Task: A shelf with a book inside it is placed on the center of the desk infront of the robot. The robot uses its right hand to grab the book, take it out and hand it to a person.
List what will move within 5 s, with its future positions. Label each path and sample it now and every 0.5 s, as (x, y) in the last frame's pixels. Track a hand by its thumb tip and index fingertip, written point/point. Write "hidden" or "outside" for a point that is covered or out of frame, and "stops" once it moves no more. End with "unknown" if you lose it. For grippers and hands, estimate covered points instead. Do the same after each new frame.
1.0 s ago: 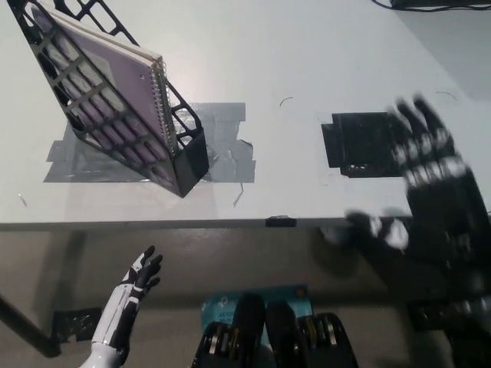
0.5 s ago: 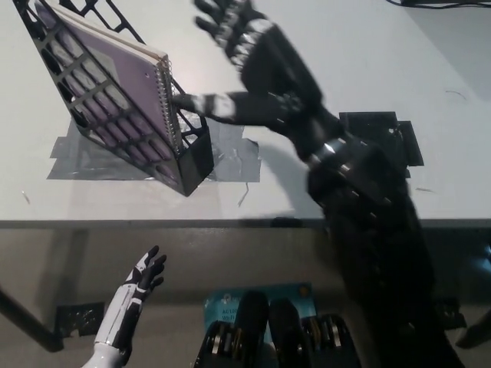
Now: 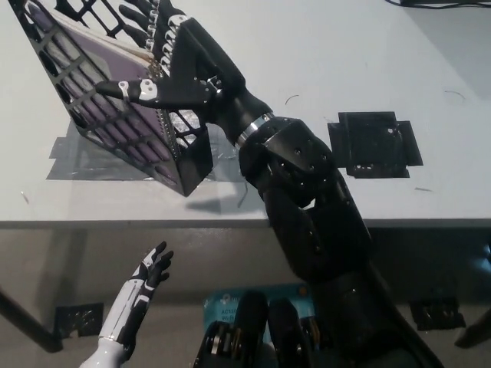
purple spiral notebook: (117, 92) (116, 92) (116, 92) (113, 93) (109, 96) (111, 95) (112, 94) (108, 96) (106, 97) (108, 95) (109, 93)
left robot hand: (164, 243)/(172, 252) (168, 240)/(176, 249) (170, 239)/(177, 248) (170, 236)/(178, 246) (171, 232)/(179, 242) (173, 230)/(181, 239) (175, 229)/(182, 238) (176, 228)/(183, 237) stops
right robot hand: (97, 87)/(129, 0) (106, 71)/(140, 0) (120, 59)/(155, 0) (125, 77)/(159, 1) (110, 87)/(144, 5) (104, 81)/(136, 2) (104, 86)/(137, 2) (98, 118)/(128, 38) (97, 134)/(126, 57) (98, 140)/(126, 66) (101, 134)/(127, 66)

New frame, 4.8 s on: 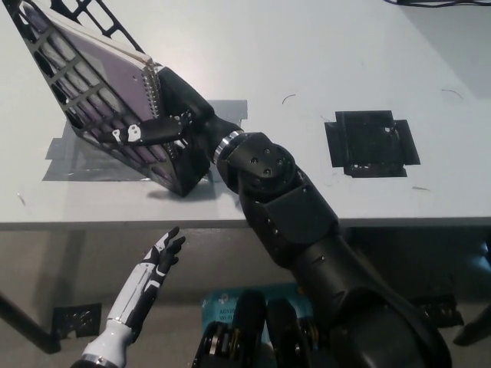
purple spiral notebook: (110, 93) (108, 95) (109, 92) (122, 69) (146, 37) (191, 14) (277, 17) (334, 32) (308, 57) (316, 35) hidden
right robot hand: (98, 138)/(125, 67) (108, 126)/(131, 65) (109, 120)/(135, 60) (122, 78)/(151, 40) (178, 10)/(203, 5) (254, 0)/(274, 0) (337, 0)/(341, 0) (388, 10)/(381, 7) (360, 35)/(359, 24) (365, 22)/(364, 10) (398, 19)/(416, 10)

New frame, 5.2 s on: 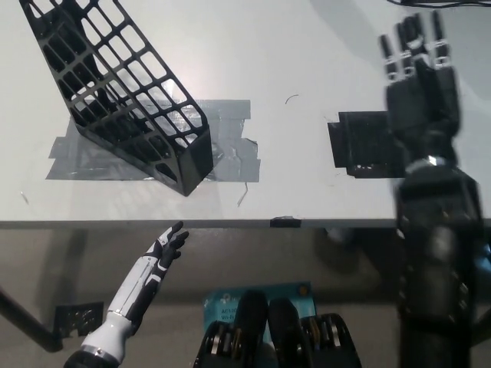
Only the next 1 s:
left robot hand: (181, 222)/(188, 232) (181, 226)/(187, 235) (176, 261)/(183, 271)
right robot hand: (410, 18)/(436, 11) (433, 148)/(486, 66) (355, 291)/(385, 201)

